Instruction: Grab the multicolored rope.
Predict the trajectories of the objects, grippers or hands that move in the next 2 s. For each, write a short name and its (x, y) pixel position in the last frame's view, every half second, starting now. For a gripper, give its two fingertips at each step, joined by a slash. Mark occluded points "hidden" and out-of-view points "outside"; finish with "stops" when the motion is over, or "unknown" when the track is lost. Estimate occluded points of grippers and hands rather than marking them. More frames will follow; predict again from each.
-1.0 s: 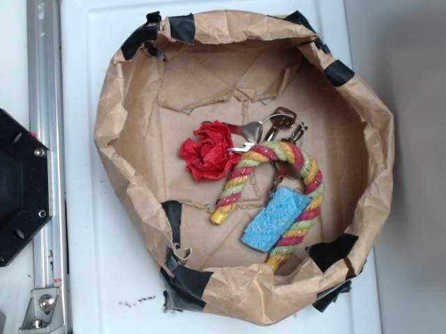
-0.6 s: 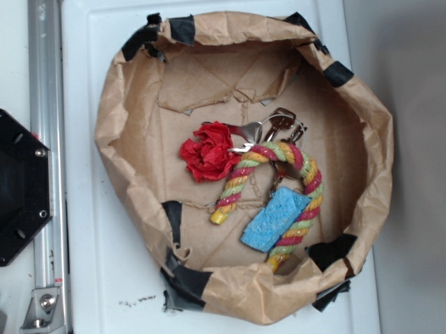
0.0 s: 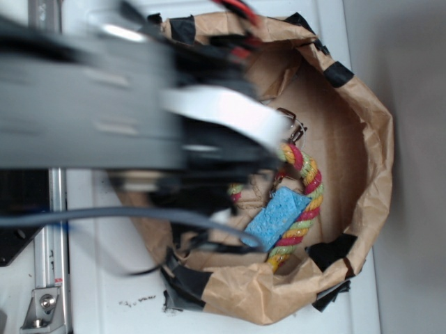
multicolored rope: (275, 196) (276, 197) (281, 200) (281, 195) (287, 173)
blue sponge: (276, 219) (277, 220) (284, 225) (285, 227) (297, 199)
black robot gripper: (213, 115)/(203, 202) (276, 119)/(263, 202) (289, 127)/(277, 197) (292, 146)/(284, 188) (303, 133)/(295, 170)

